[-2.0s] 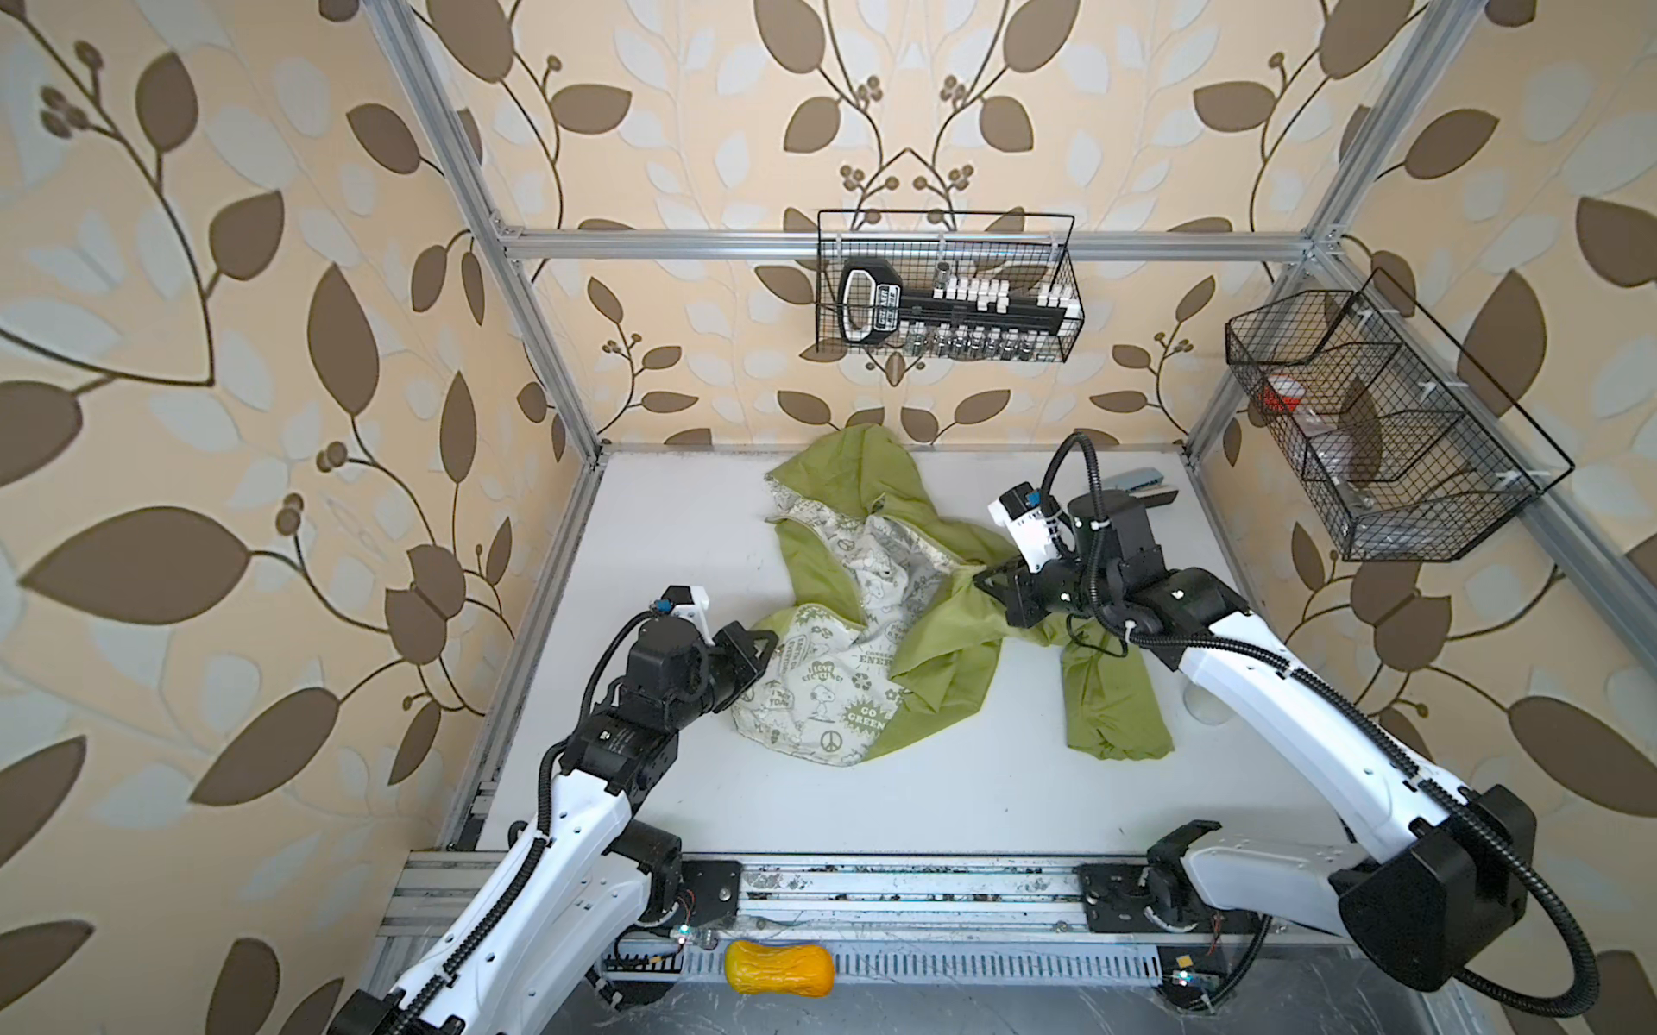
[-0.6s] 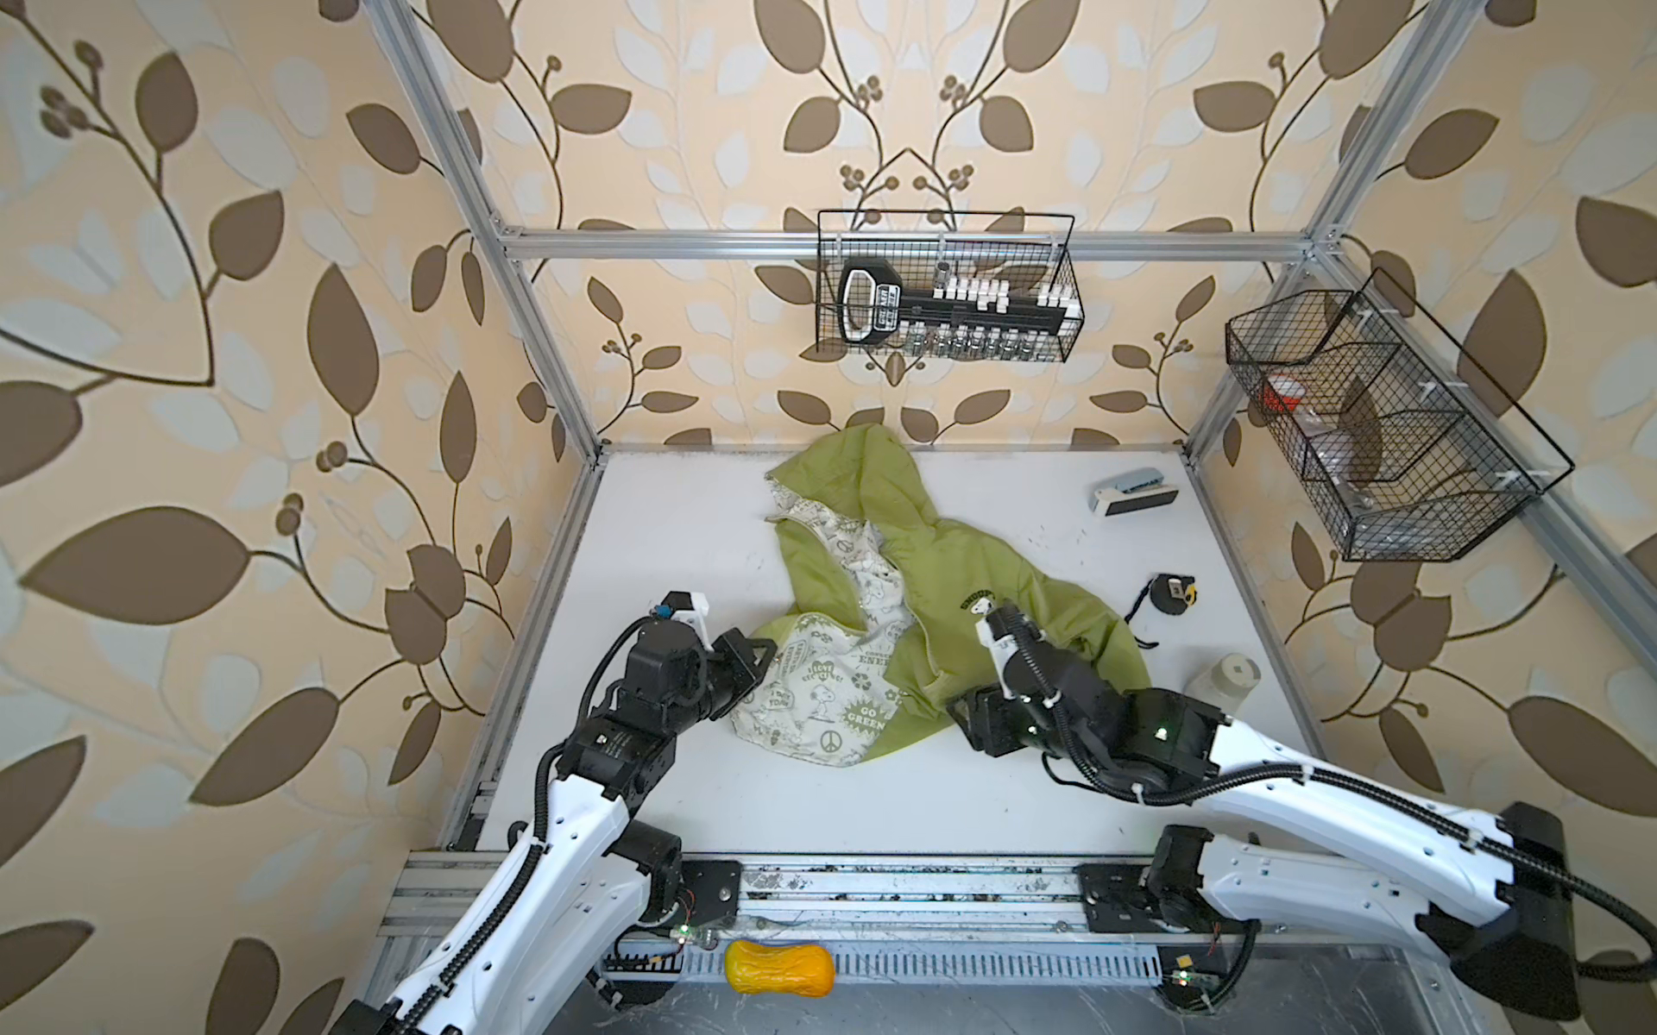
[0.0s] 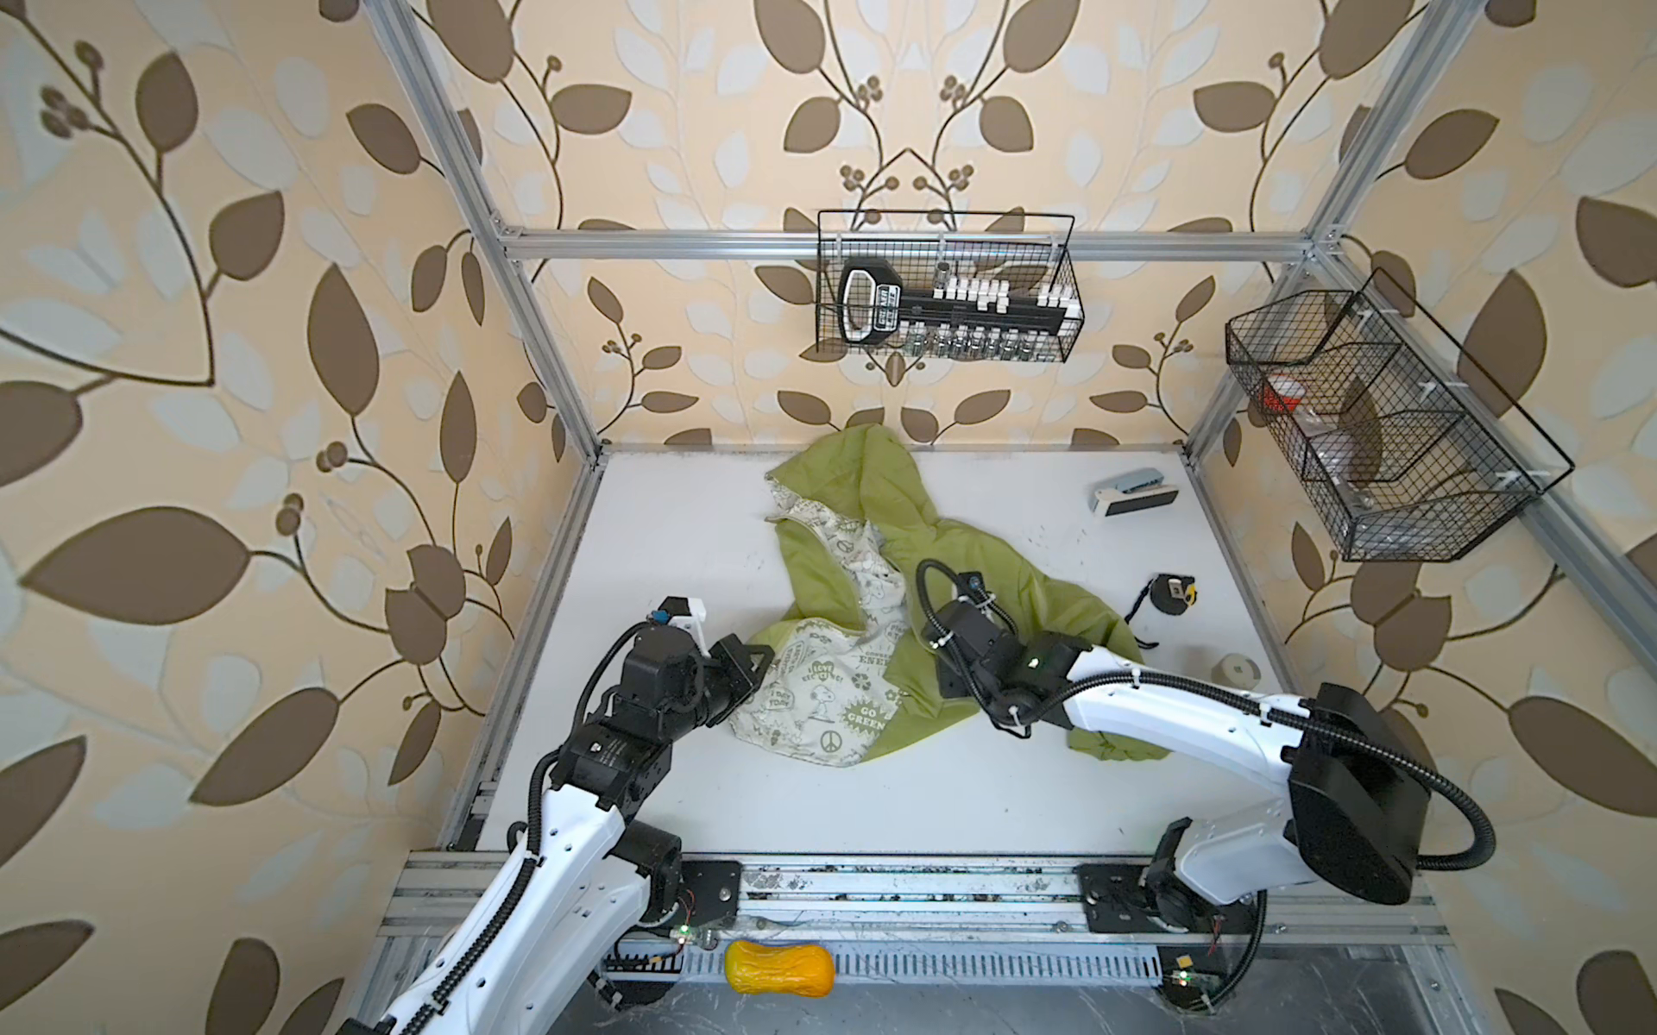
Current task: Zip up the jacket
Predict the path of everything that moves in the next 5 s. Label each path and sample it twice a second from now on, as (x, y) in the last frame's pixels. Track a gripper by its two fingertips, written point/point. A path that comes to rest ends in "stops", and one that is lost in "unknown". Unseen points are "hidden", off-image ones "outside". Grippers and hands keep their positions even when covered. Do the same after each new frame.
left gripper: (771, 647)/(777, 652) (766, 642)/(771, 647) (735, 608)/(741, 616) (751, 631)/(756, 639) (756, 643)/(761, 649) stops
right gripper: (937, 673)/(942, 691) (955, 572)/(955, 580) (948, 533)/(948, 541) (1004, 547)/(1010, 566) (912, 622)/(925, 649) (869, 649)/(883, 677) (878, 654)/(891, 681) (874, 661)/(887, 687) (910, 655)/(922, 681) (986, 624)/(992, 652) (959, 627)/(967, 659)

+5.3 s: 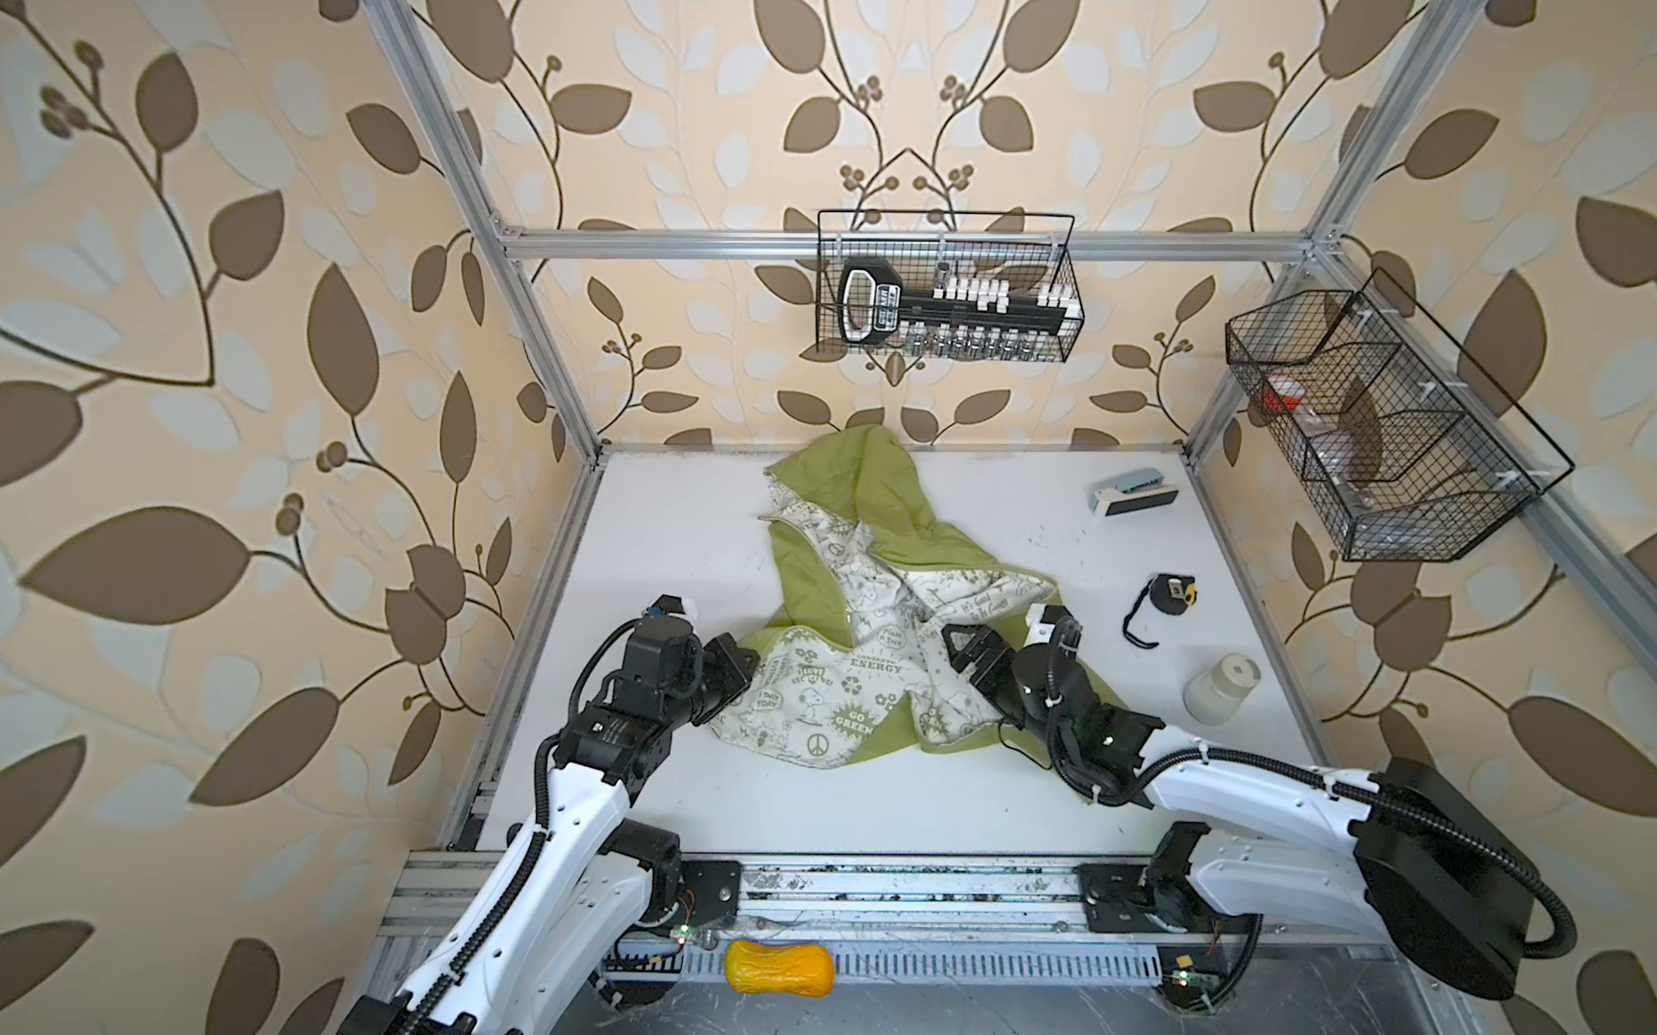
right gripper: (942, 629)/(953, 662) (971, 611)/(976, 649) (953, 618)/(966, 660) (982, 614)/(995, 653) (962, 620)/(975, 659) (978, 619)/(988, 652) (1003, 625)/(1011, 649) (1008, 622)/(1009, 634) (958, 562)/(955, 570) (916, 644)/(918, 652) (891, 692)/(895, 700)

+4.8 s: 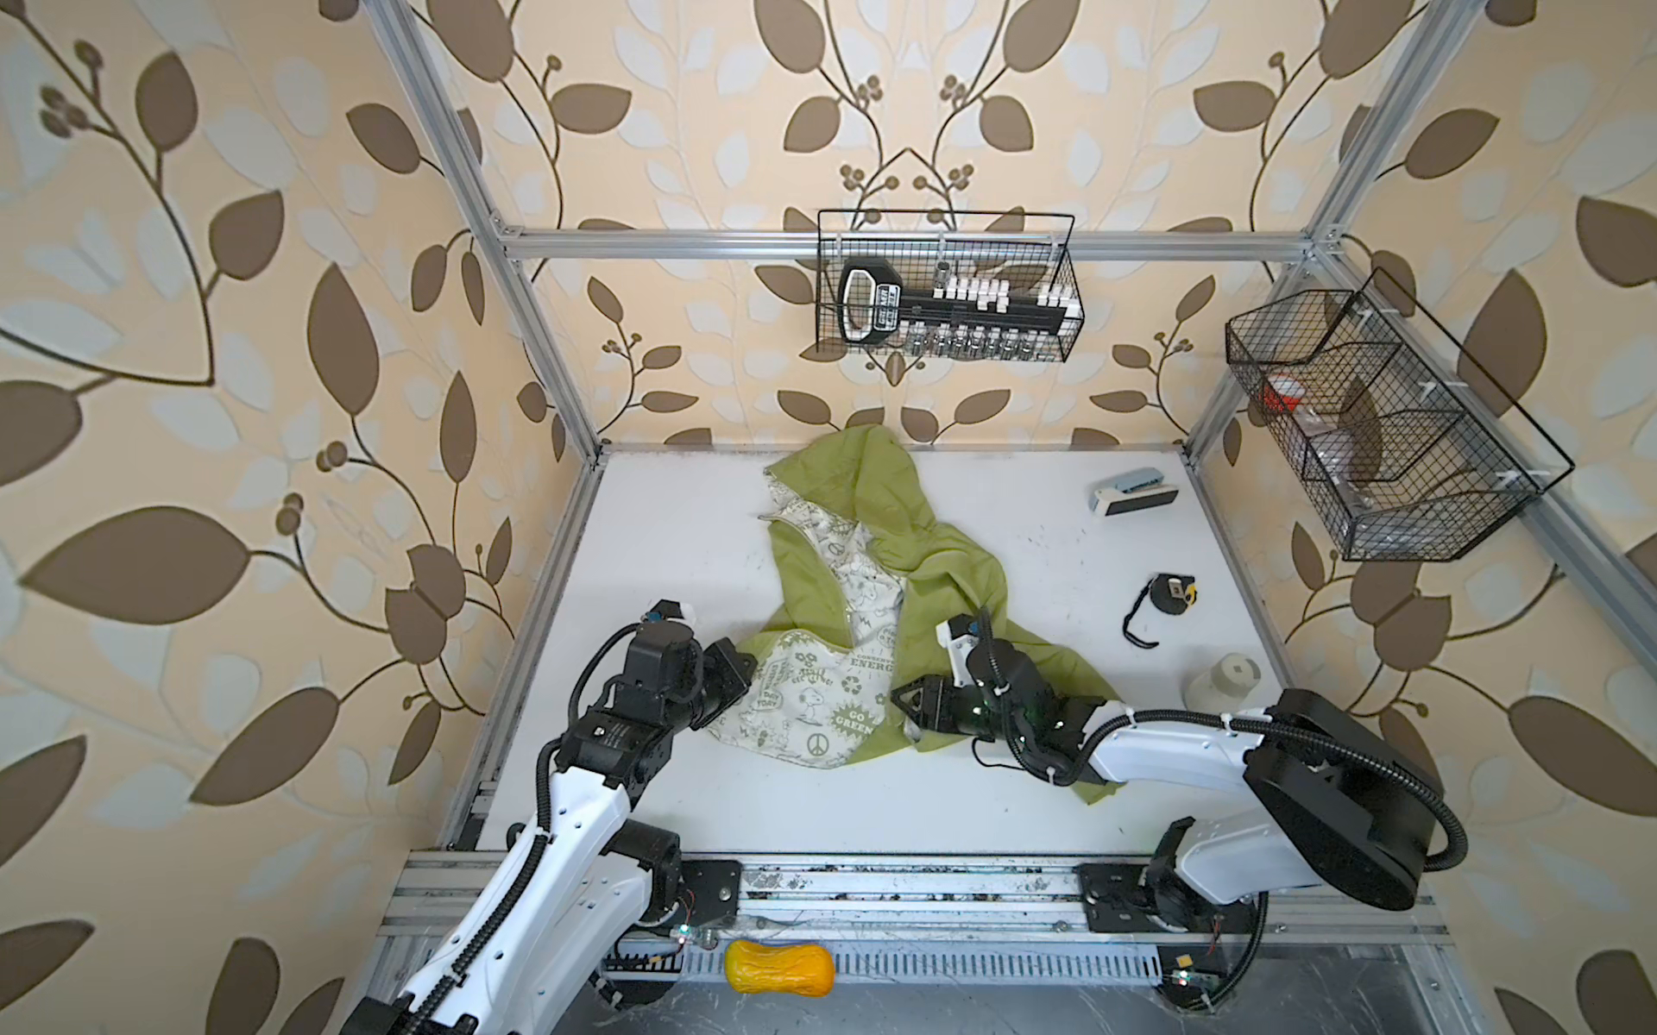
right gripper: (891, 693)/(896, 701) (891, 691)/(893, 699) (891, 689)/(891, 696) (884, 686)/(886, 694) (872, 681)/(879, 696) (868, 670)/(878, 691) (859, 665)/(871, 688) (853, 663)/(865, 688) (870, 676)/(878, 693) (888, 706)/(901, 727) (919, 740)/(924, 758)

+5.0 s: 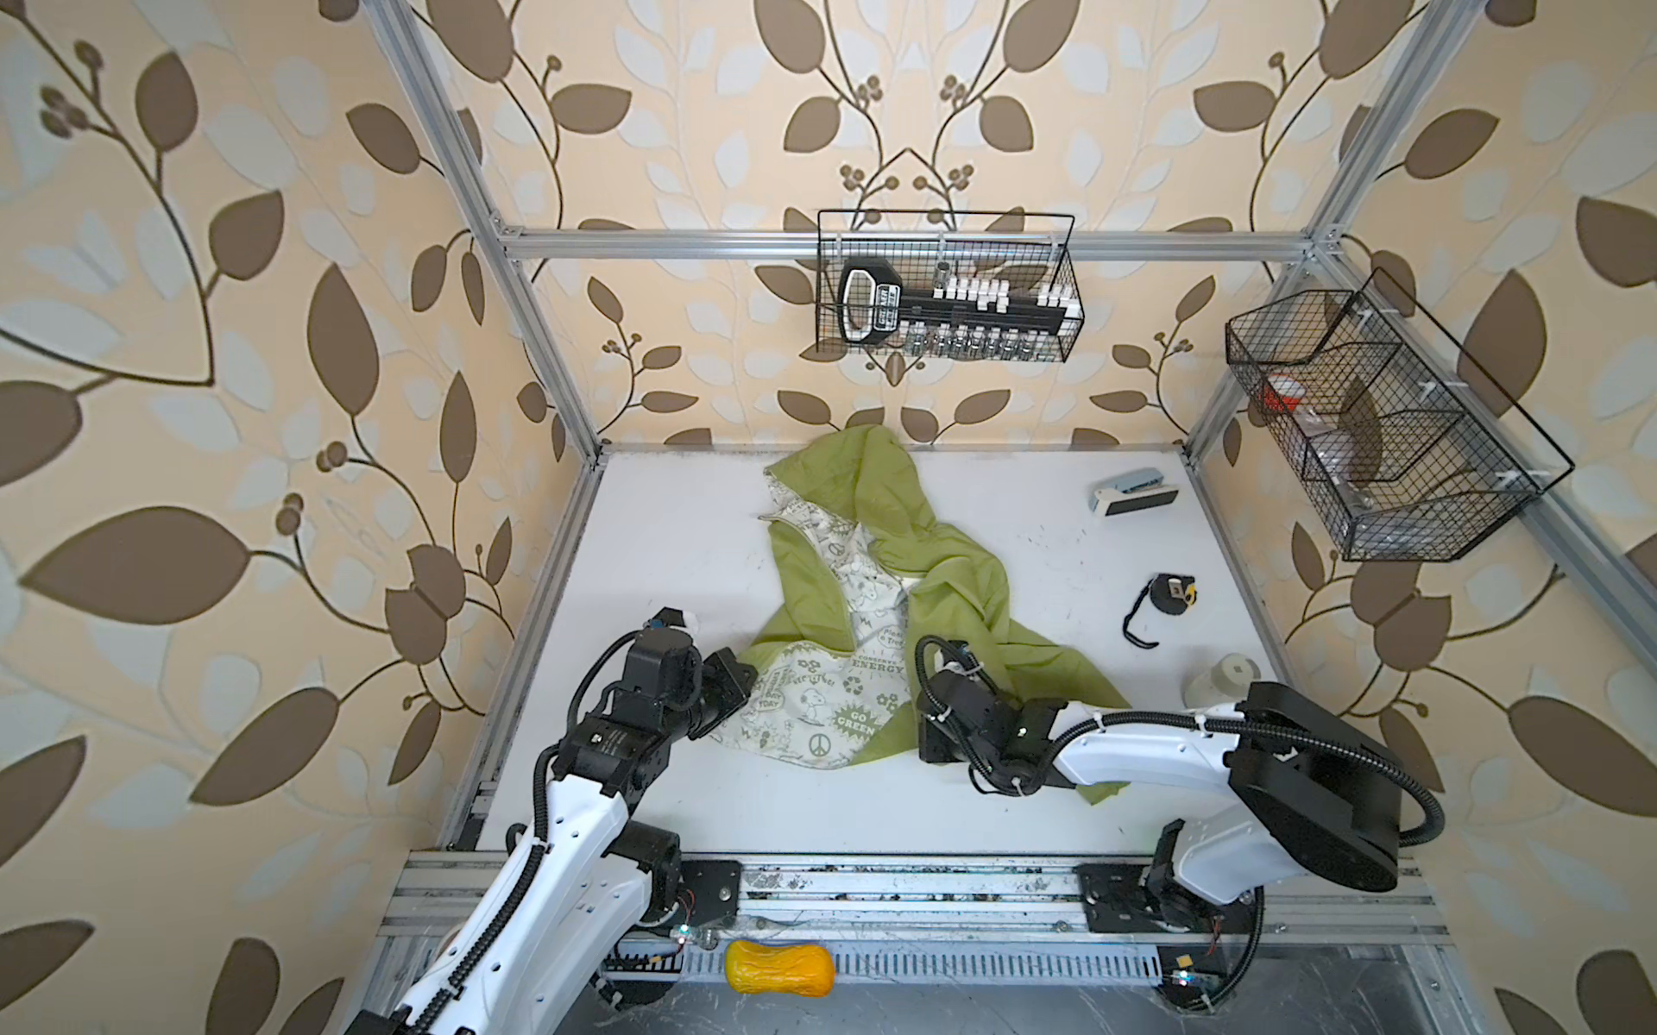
left gripper: (753, 665)/(759, 670) (753, 665)/(759, 670) (753, 665)/(759, 670) (753, 665)/(759, 670) (753, 665)/(759, 670) (753, 665)/(759, 670) (753, 665)/(759, 670) (754, 659)/(759, 664) (756, 638)/(761, 643) (758, 617)/(763, 622) (759, 602)/(764, 607)
right gripper: (919, 740)/(924, 758) (914, 740)/(919, 758) (897, 723)/(908, 745) (882, 712)/(896, 735) (874, 705)/(888, 727) (872, 701)/(885, 720) (868, 694)/(877, 706) (869, 682)/(872, 689) (866, 656)/(868, 663) (863, 631)/(864, 637) (857, 607)/(857, 612)

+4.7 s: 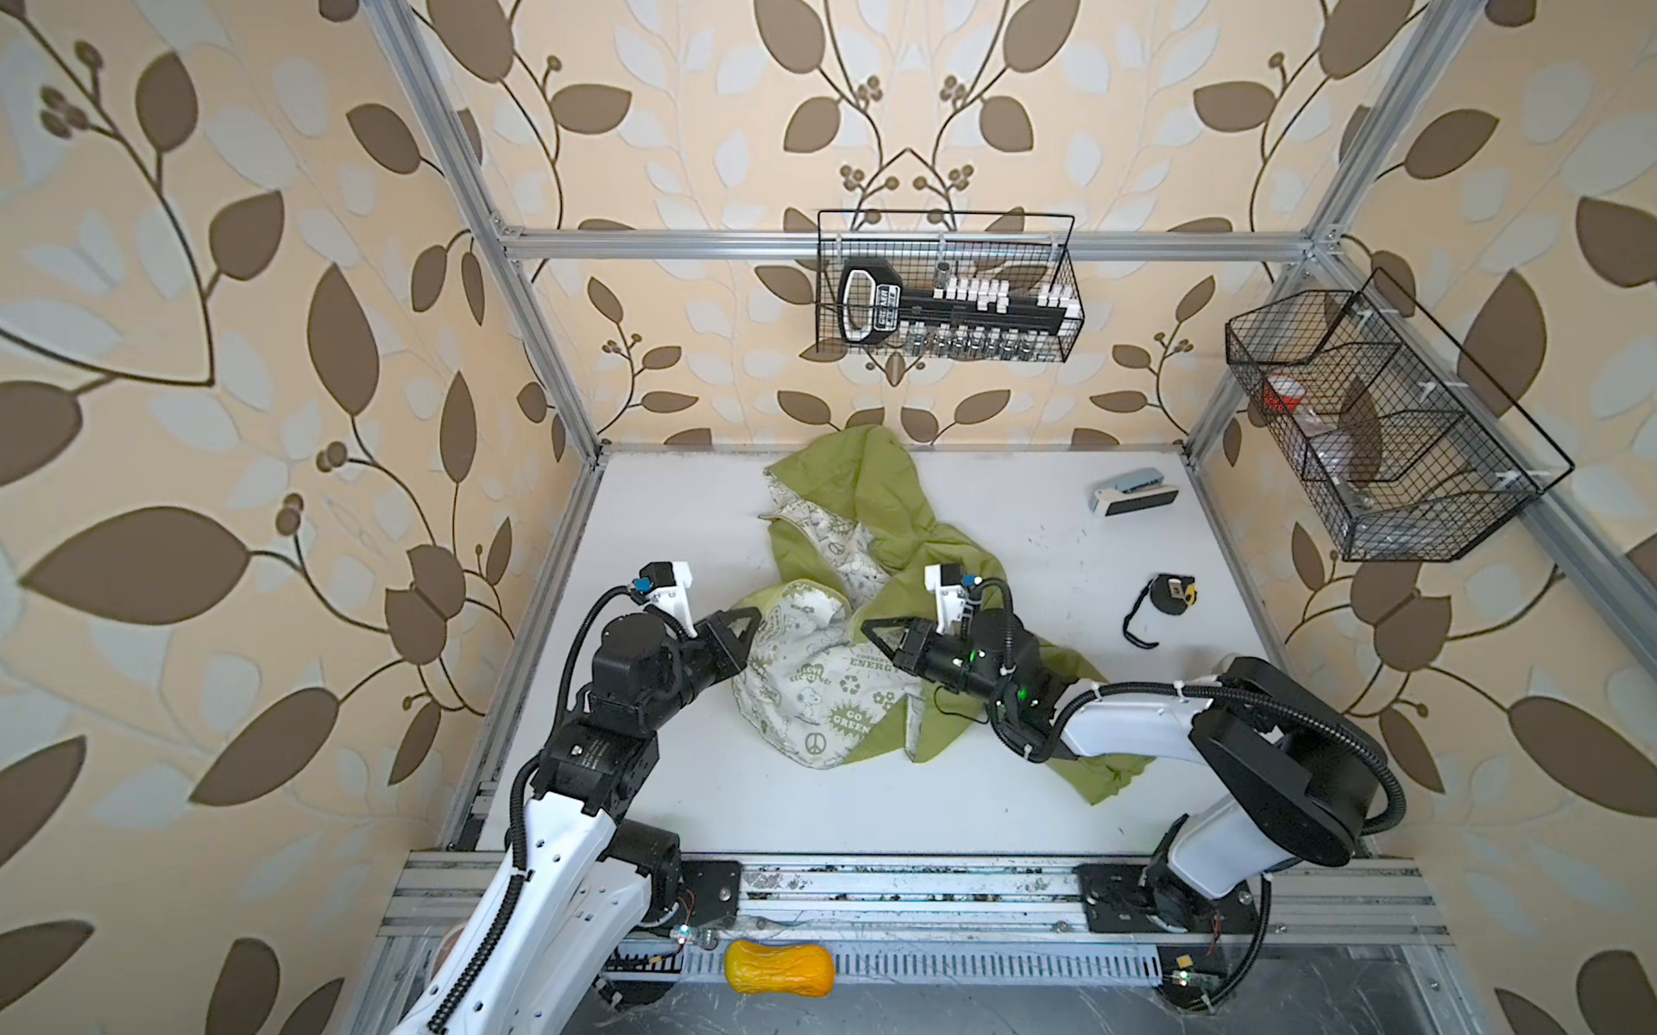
left gripper: (759, 608)/(764, 613) (759, 598)/(764, 603) (761, 556)/(766, 561) (759, 543)/(764, 549) (756, 541)/(761, 546) (751, 543)/(756, 549) (751, 549)/(756, 554) (750, 552)/(756, 557) (747, 562)/(752, 567) (760, 553)/(765, 559) (755, 591)/(760, 596)
right gripper: (862, 621)/(862, 626) (854, 598)/(854, 603) (854, 543)/(852, 549) (805, 533)/(803, 538) (800, 536)/(798, 541) (795, 530)/(792, 536) (790, 533)/(787, 538) (798, 535)/(796, 540) (957, 552)/(954, 557) (942, 557)/(942, 563) (941, 731)/(946, 742)

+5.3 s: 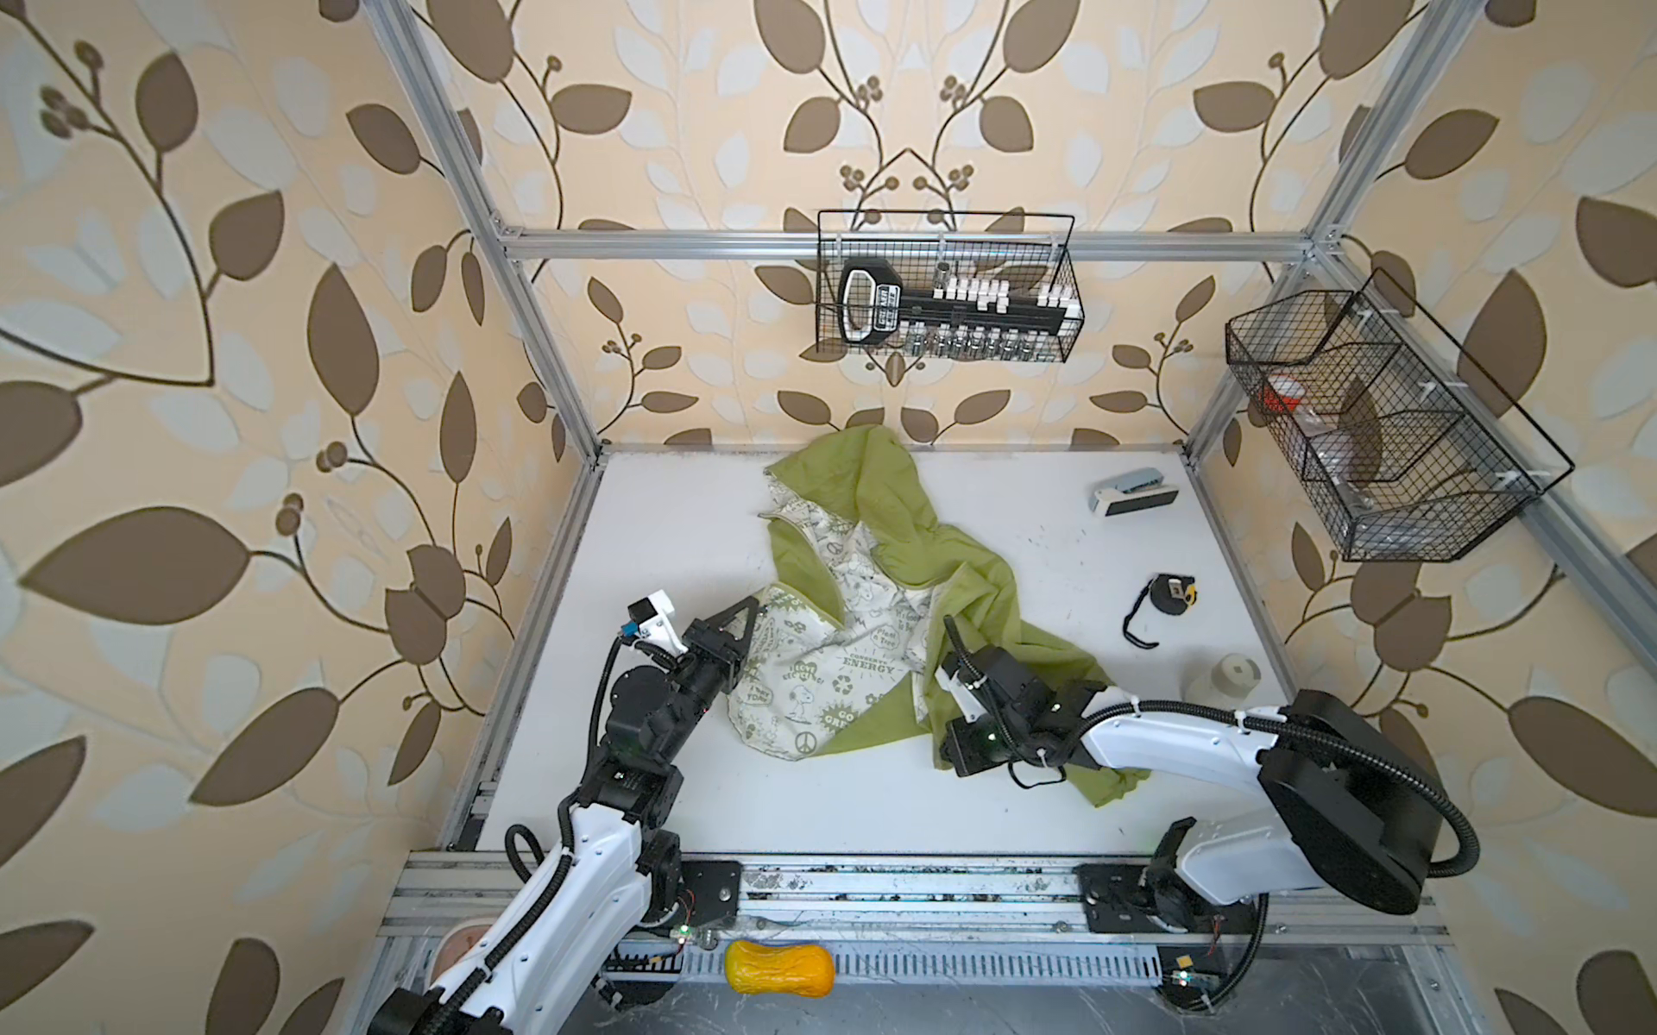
left gripper: (753, 595)/(759, 600) (755, 599)/(761, 604) (756, 602)/(761, 607) (759, 600)/(764, 605) (767, 582)/(773, 587) (776, 558)/(781, 563) (782, 528)/(788, 534) (797, 485)/(802, 491) (811, 469)/(816, 475) stops
right gripper: (942, 745)/(950, 758) (926, 739)/(934, 752) (926, 735)/(932, 746) (926, 706)/(929, 716) (897, 603)/(897, 611) (850, 548)/(848, 553) (837, 513)/(833, 518) (851, 495)/(846, 500) (859, 480)/(854, 485) stops

